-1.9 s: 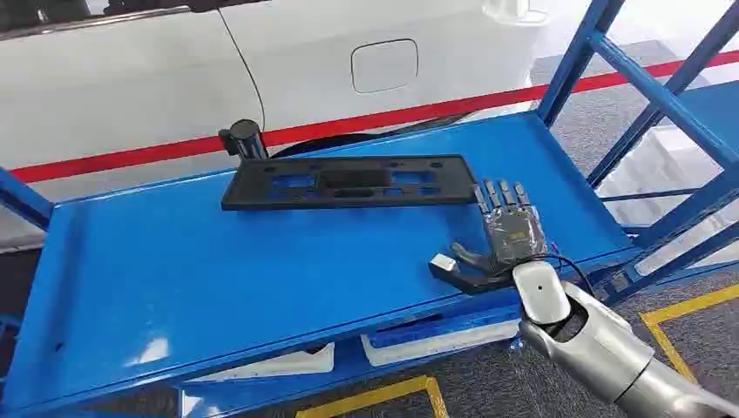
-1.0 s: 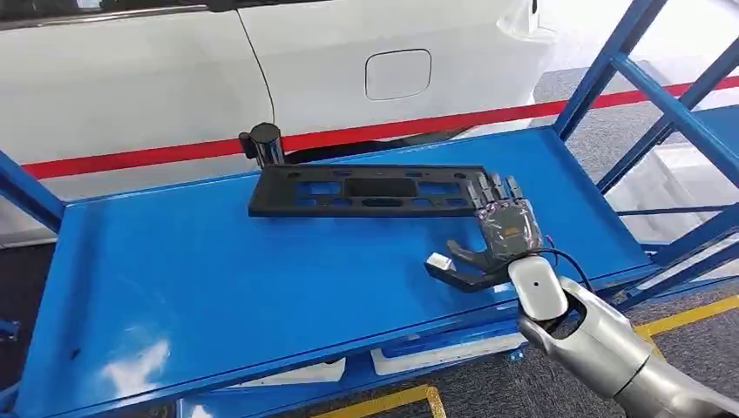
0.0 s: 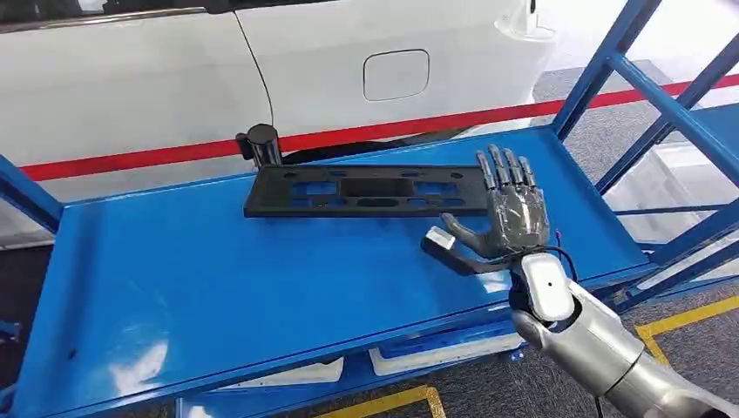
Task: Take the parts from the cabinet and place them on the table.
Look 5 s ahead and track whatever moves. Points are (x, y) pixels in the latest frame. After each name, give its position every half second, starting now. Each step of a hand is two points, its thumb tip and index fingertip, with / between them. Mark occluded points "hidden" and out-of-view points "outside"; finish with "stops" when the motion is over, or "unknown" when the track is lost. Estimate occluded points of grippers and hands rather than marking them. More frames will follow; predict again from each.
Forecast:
right robot hand: (445, 216)/(479, 152) (520, 219)/(554, 159) (529, 229)/(556, 172) (516, 231)/(537, 170) (496, 230)/(513, 164) (478, 233)/(489, 163) (464, 239)/(469, 170) (457, 243)/(463, 174) stops

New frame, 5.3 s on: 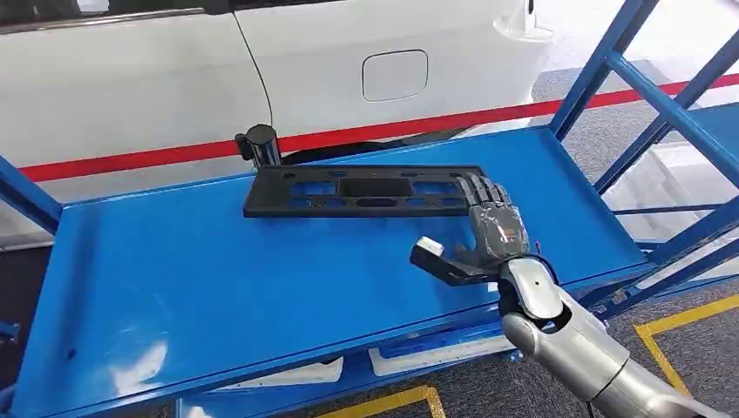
black license plate holder: (372, 191) (372, 191) (380, 193) (370, 195) (361, 195) (363, 199) (357, 210) (364, 216) (380, 221) (395, 221) (402, 212)
right robot hand: (456, 246)/(458, 178) (458, 249)/(457, 180) (461, 252)/(462, 181) (464, 255)/(467, 185) (460, 253)/(463, 183) (460, 254)/(462, 184) (458, 255)/(459, 185) (460, 251)/(463, 193) (466, 244)/(473, 206) (471, 238)/(481, 217) (474, 240)/(483, 221)

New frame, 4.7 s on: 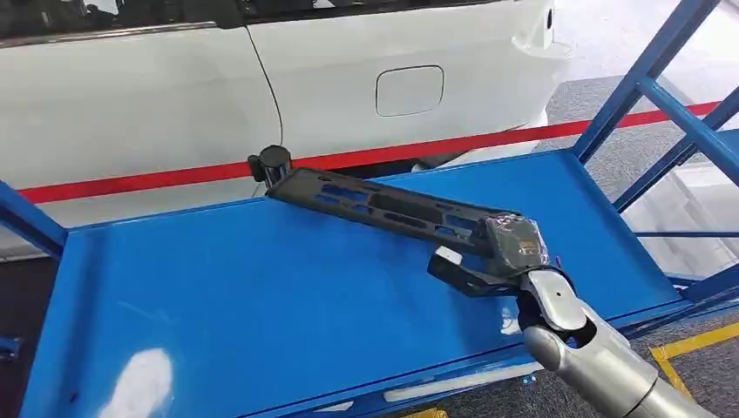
black license plate holder: (400, 212) (403, 212) (401, 177) (605, 85) (726, 61) (733, 79) (714, 112) (645, 121) (602, 143) (585, 160) (591, 164)
right robot hand: (472, 239)/(482, 221) (475, 240)/(484, 222) (476, 228)/(482, 209) (596, 143)/(611, 126) (697, 133)/(709, 106) (697, 163)/(694, 139) (643, 183)/(623, 169) (532, 160)/(505, 162) (480, 179)/(453, 191) (462, 206)/(437, 216) (455, 205)/(427, 212)

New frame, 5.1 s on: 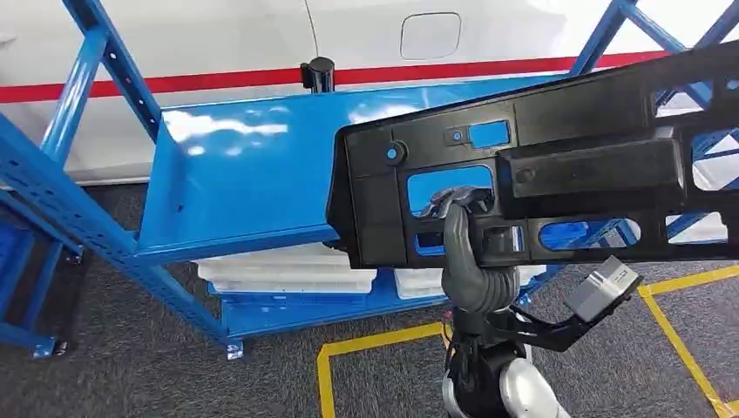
black license plate holder: (593, 165) (568, 185) (612, 207) (634, 212) (652, 216) (649, 206) (613, 192) (619, 196) (626, 201) (624, 200) (630, 204)
right robot hand: (455, 204)/(425, 211) (440, 216)/(412, 223) (465, 223)/(442, 225) (475, 224)/(451, 224) (494, 227)/(466, 223) (485, 218)/(459, 213) (439, 206)/(422, 199) (448, 211)/(429, 203) (457, 216)/(437, 206) (454, 216)/(433, 207) (461, 216)/(439, 206)

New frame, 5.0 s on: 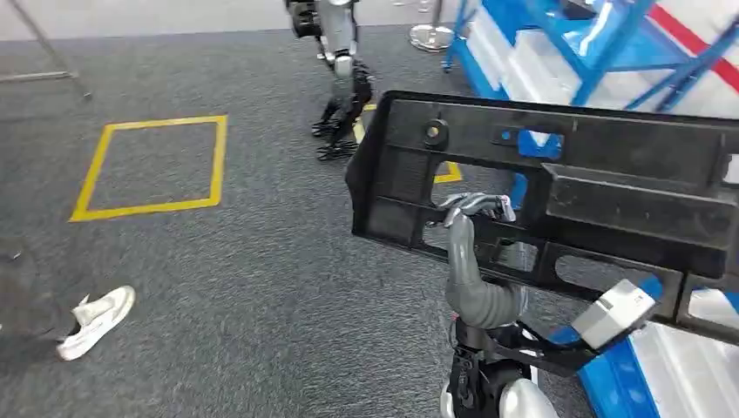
black license plate holder: (630, 204) (624, 216) (592, 216) (589, 208) (562, 194) (543, 194) (521, 192) (514, 195) (500, 198) (493, 199) (490, 198)
right robot hand: (461, 216)/(439, 206) (461, 229)/(439, 219) (439, 229)/(417, 222) (431, 222)/(410, 215) (409, 221)/(388, 215) (389, 238)/(367, 231) (372, 239)/(349, 232) (367, 246)/(344, 238) (355, 248)/(334, 241) (349, 250)/(330, 243) (348, 251)/(330, 245)
human hand on the left: outside outside outside outside outside outside outside outside (67, 45)/(80, 44) (71, 53)/(84, 51) (74, 70)/(87, 65)

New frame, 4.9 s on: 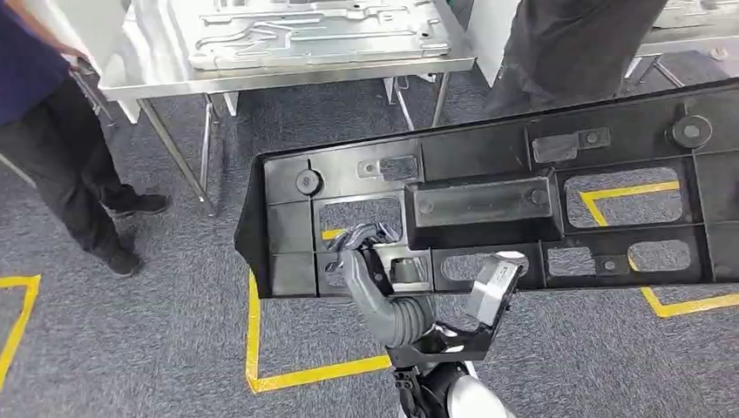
black license plate holder: (491, 199) (488, 197) (485, 196) (460, 191) (469, 191) (529, 196) (589, 202) (637, 212) (651, 206) (648, 198) (637, 189)
right robot hand: (349, 251)/(330, 245) (345, 251)/(327, 246) (342, 252)/(324, 247) (303, 264)/(291, 256) (308, 261)/(297, 252) (380, 236)/(364, 229) (451, 211)/(431, 206) (490, 211)/(470, 210) (495, 209)/(474, 209) (486, 202)/(465, 200) (475, 200)/(455, 195)
human hand on the left: (76, 65)/(89, 60) (65, 90)/(80, 83) (54, 115)/(70, 106) (101, 115)/(117, 108) (130, 114)/(146, 108) (131, 112)/(148, 105) (133, 110)/(150, 102) (101, 109)/(116, 104) (93, 109)/(107, 107) (90, 114)/(102, 112) (88, 115)/(100, 113)

